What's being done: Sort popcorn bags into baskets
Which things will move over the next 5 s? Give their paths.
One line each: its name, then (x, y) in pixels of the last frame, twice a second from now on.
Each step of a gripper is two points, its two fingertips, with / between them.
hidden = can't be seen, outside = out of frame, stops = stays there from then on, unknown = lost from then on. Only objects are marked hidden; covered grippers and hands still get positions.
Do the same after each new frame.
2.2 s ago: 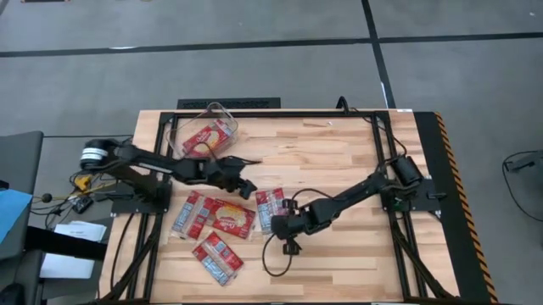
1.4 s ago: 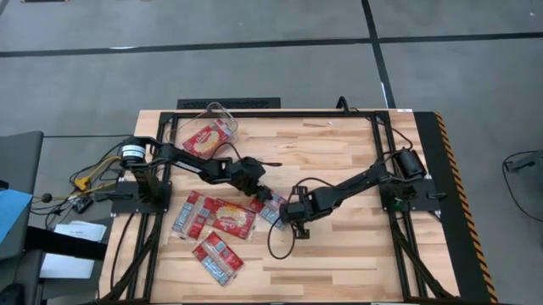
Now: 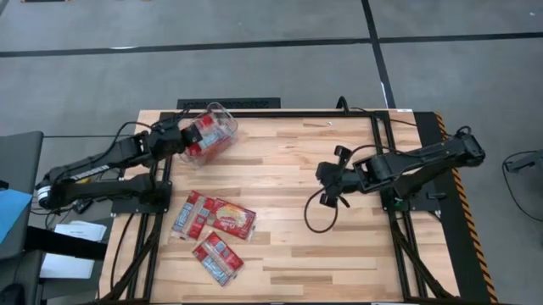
red popcorn bag with yellow logo: (232, 219) (232, 219) (232, 219) (232, 219) (232, 219) (232, 219) (232, 219) (241, 218) (267, 206) stops
robot's left gripper: (195, 133)/(195, 133) (195, 134)/(196, 134) (199, 133)/(206, 130) (191, 134)/(199, 133) (198, 151)/(205, 151) (205, 158)/(213, 160) (205, 160)/(213, 162) (206, 160)/(215, 163) (212, 166)/(220, 168) (227, 195)/(233, 195) (233, 202)/(240, 201)
robot's right gripper: (317, 174)/(318, 173) (318, 177)/(318, 174) (306, 181)/(307, 178) (263, 216)/(263, 213) (245, 232)/(245, 231) (263, 216)/(263, 215) (245, 223)/(245, 222) (258, 213)/(258, 212) (281, 192)/(282, 191) (273, 204)/(273, 204) (264, 215)/(264, 214)

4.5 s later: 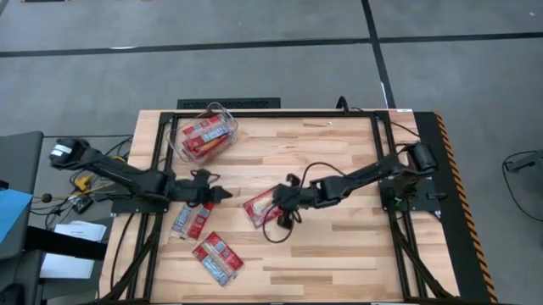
red popcorn bag with yellow logo: (267, 206) (268, 206) (268, 206) (267, 207) (264, 201) (264, 199) (255, 183) (229, 152) (210, 134) (203, 136) (203, 137)
red popcorn bag: (193, 215) (195, 215) (197, 215) (199, 216) (200, 215) (202, 208) stops
robot's left gripper: (227, 195)/(233, 195) (233, 202)/(240, 201) (240, 205)/(247, 203) (244, 208)/(252, 206) (246, 206)/(253, 204) (247, 195)/(247, 195) (249, 176)/(249, 176) (237, 143)/(237, 143) (214, 116)/(214, 116) (207, 120)/(207, 120) (190, 123)/(190, 123)
robot's right gripper: (273, 204)/(273, 204) (264, 215)/(264, 214) (261, 203)/(261, 202) (264, 217)/(264, 216) (259, 209)/(259, 208) (262, 202)/(262, 201) (283, 180)/(283, 179) (287, 179)/(288, 177) stops

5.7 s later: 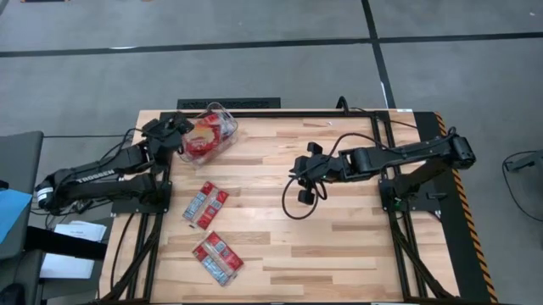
red popcorn bag: (205, 206) (205, 206) (205, 206) (205, 206) (205, 206) (205, 206) (205, 206) (205, 206) (216, 207) (243, 209) (264, 210)
robot's left gripper: (175, 120)/(180, 117) (206, 130)/(206, 130) (210, 132)/(210, 132) (204, 128)/(204, 128) (210, 141)/(210, 141) (204, 128)/(204, 128) (211, 128)/(211, 128) (198, 179)/(198, 179) (208, 204)/(208, 204) (255, 201)/(255, 201) (242, 195)/(242, 195)
robot's right gripper: (289, 177)/(290, 172) (288, 180)/(289, 175) (288, 188)/(289, 183) (271, 186)/(271, 181) (274, 187)/(274, 182) (276, 188)/(277, 183) (276, 188)/(277, 183) (275, 191)/(275, 185) (276, 198)/(276, 193) (279, 204)/(279, 199) (277, 211)/(277, 206)

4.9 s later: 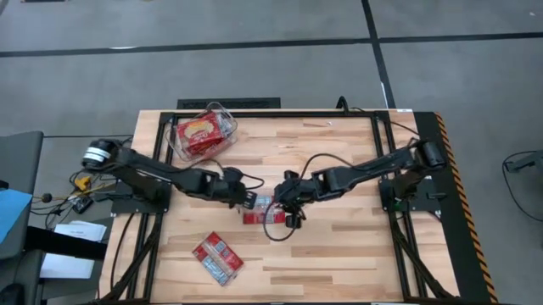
red popcorn bag: (264, 210) (263, 210) (263, 208) (262, 202) (251, 185) (231, 161) (212, 137) stops
robot's left gripper: (249, 194)/(249, 194) (227, 204)/(232, 206) (240, 213)/(249, 212) (257, 213)/(262, 212) (259, 184)/(259, 183) (203, 137)/(204, 136) (201, 140)/(202, 139) (198, 134)/(205, 130) (203, 154)/(212, 153) (208, 220)/(208, 221) (211, 262)/(211, 262)
robot's right gripper: (277, 208)/(277, 202) (281, 220)/(281, 215) (282, 219)/(283, 214) (282, 219)/(282, 214) (290, 201)/(290, 196) (298, 182)/(300, 176) (298, 182)/(299, 177) (300, 182)/(301, 177) (299, 184)/(300, 179) stops

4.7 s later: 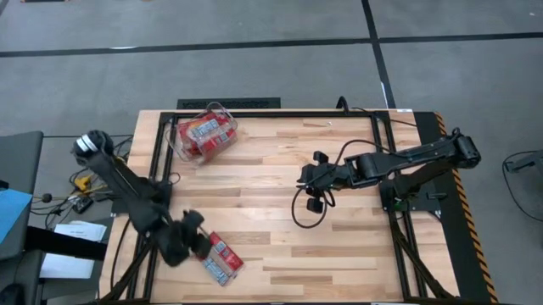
red popcorn bag: (218, 258) (223, 262) (259, 216) (269, 201) (270, 200) (270, 200) (270, 200) (272, 203) (275, 200) (278, 187) (281, 174)
robot's left gripper: (210, 243)/(210, 243) (213, 265)/(213, 265) (251, 220)/(251, 220) (266, 187)/(266, 187) (251, 181)/(256, 183) (245, 184)/(256, 188) (248, 180)/(259, 184) (245, 186)/(255, 189) (253, 197)/(262, 197) (270, 202)/(275, 203) (286, 188)/(286, 188)
robot's right gripper: (297, 188)/(298, 182) (297, 188)/(298, 182) (297, 188)/(298, 183) (288, 202)/(289, 197) (281, 217)/(282, 214) (293, 223)/(293, 222) (280, 208)/(280, 208) (289, 217)/(289, 217) (291, 217)/(291, 217) (291, 217)/(291, 217) (303, 209)/(303, 207)

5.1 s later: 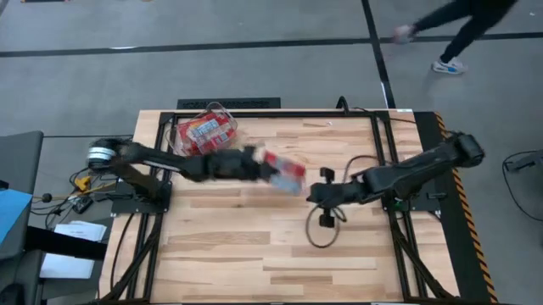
red popcorn bag: (282, 171) (225, 131) (210, 131) stops
robot's left gripper: (280, 174)/(281, 174) (210, 125)/(210, 124) (198, 135)/(199, 135) (200, 130)/(204, 126) (185, 111)/(193, 102) (188, 107)/(188, 115) (215, 135)/(214, 146) (172, 132)/(167, 144) (204, 157)/(203, 168) (207, 158)/(208, 167) (210, 163)/(211, 172)
robot's right gripper: (306, 203)/(306, 202) (316, 184)/(317, 182) (314, 189)/(315, 187) (316, 190)/(316, 189) (316, 192)/(316, 190) (324, 173)/(324, 172) (379, 130)/(379, 129) (377, 138)/(378, 137) (363, 157)/(363, 156) (345, 170)/(345, 170) (341, 172)/(341, 170)

